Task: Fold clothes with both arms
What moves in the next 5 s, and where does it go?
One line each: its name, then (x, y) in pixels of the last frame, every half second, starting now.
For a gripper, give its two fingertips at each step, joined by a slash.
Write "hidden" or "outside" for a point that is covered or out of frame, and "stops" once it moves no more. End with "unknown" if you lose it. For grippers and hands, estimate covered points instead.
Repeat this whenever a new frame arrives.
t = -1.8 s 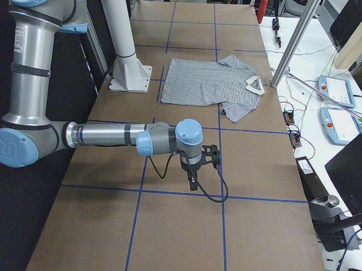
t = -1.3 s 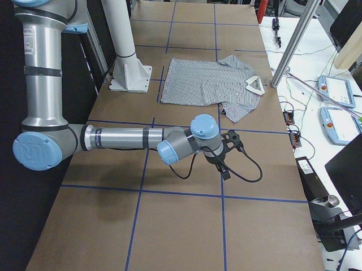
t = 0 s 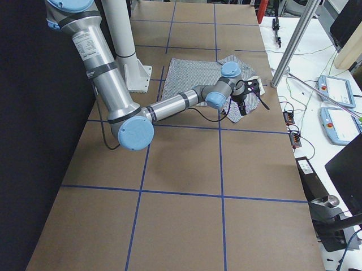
robot's left gripper: outside outside outside outside outside outside outside outside outside outside (224, 6)/(219, 11)
robot's right gripper: (242, 105)/(244, 115) (239, 106)/(240, 114) (236, 113)/(237, 119) (236, 117)/(236, 123) (235, 119)/(236, 124) (235, 120)/(235, 120) (238, 105)/(238, 105) (240, 85)/(240, 85) (237, 82)/(237, 82) (238, 74)/(239, 82) (245, 85)/(249, 96)

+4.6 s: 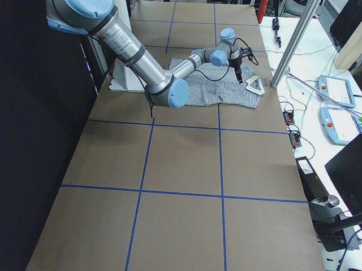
robot's left gripper: outside (225, 12)/(221, 16) (230, 36)/(230, 39) (230, 52)/(231, 55) (230, 56)/(231, 59) (230, 56)/(231, 59) (231, 58)/(231, 58) (234, 59)/(234, 59) (232, 67)/(232, 67) (229, 69)/(230, 72) (225, 62)/(224, 69)
robot's right gripper: (240, 74)/(241, 83) (246, 93)/(252, 105) (246, 119)/(254, 134) (245, 123)/(253, 138) (245, 124)/(252, 138) (244, 124)/(252, 139) (244, 124)/(252, 139) (244, 124)/(252, 139) (244, 124)/(252, 139) (245, 123)/(252, 138) (237, 106)/(242, 120)

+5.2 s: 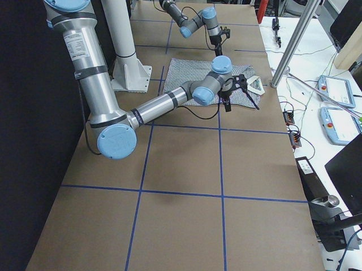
robot's left gripper: (220, 58)/(219, 64) (203, 50)/(201, 54) (183, 52)/(182, 56) (176, 58)/(176, 61) (174, 59)/(174, 62) stops
robot's right gripper: (225, 97)/(228, 111) (191, 90)/(190, 102) (173, 90)/(171, 100) (171, 89)/(168, 100) (170, 89)/(168, 100) (169, 89)/(167, 100) (169, 90)/(167, 100) (166, 91)/(163, 99) (167, 96)/(165, 101) (169, 99)/(167, 104) (168, 100)/(167, 103)

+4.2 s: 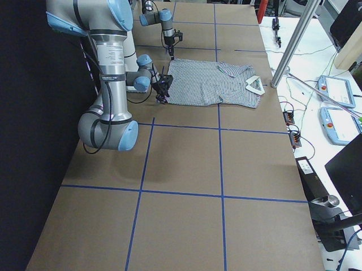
striped polo shirt: (209, 84) (209, 84) (209, 84) (209, 84) (208, 84) (204, 81) (200, 77) (202, 78) (204, 79) (206, 80) (207, 80)
robot's left gripper: (172, 61)/(172, 62) (172, 61)/(172, 62) (172, 62)/(172, 62) (172, 62)/(172, 62) (172, 62)/(172, 62) (171, 59)/(171, 59) (163, 36)/(163, 36) (169, 28)/(169, 28) (192, 36)/(192, 36) (210, 41)/(210, 41) (220, 52)/(220, 53)
robot's right gripper: (168, 98)/(167, 103) (169, 99)/(167, 104) (168, 99)/(167, 103) (167, 99)/(165, 103) (166, 101)/(165, 102) (165, 96)/(165, 96) (159, 80)/(159, 80) (161, 74)/(161, 74) (190, 75)/(190, 75) (213, 83)/(213, 83) (222, 94)/(222, 94)

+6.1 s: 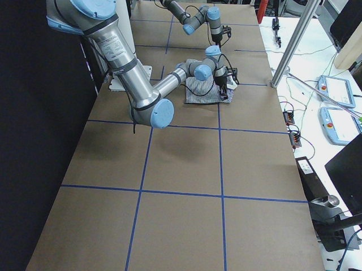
striped polo shirt: (208, 82) (208, 83) (208, 83) (208, 84) (208, 84) (208, 84) (208, 84) (208, 84) (208, 83) (210, 79) (213, 76)
robot's left gripper: (219, 56)/(219, 57) (219, 57)/(219, 57) (218, 58)/(218, 58) (217, 53)/(216, 57) (205, 48)/(204, 53) (191, 58)/(191, 61) (190, 61)/(190, 64) (188, 63)/(188, 64) (188, 63)/(188, 63) (202, 56)/(202, 56) (222, 50)/(222, 50)
robot's right gripper: (226, 99)/(226, 99) (230, 102)/(230, 102) (230, 103)/(230, 103) (231, 98)/(231, 104) stops

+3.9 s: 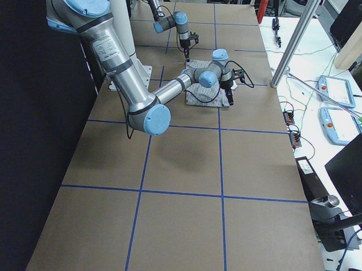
striped polo shirt: (208, 84) (210, 80) (213, 76) (217, 73) (222, 70) (223, 69) (223, 69) (223, 70) (223, 70) (224, 71) (220, 75)
robot's left gripper: (188, 63)/(188, 63) (199, 57)/(199, 57) (219, 50)/(219, 50) (236, 50)/(236, 50) (237, 46)/(236, 50) stops
robot's right gripper: (229, 95)/(231, 105) (229, 96)/(231, 105) (229, 96)/(231, 106) (229, 95)/(232, 105) (230, 89)/(231, 99) (233, 78)/(230, 87) (229, 78)/(226, 84) (229, 82)/(227, 87) (230, 82)/(228, 87) (229, 85)/(229, 85) (220, 91)/(220, 91)

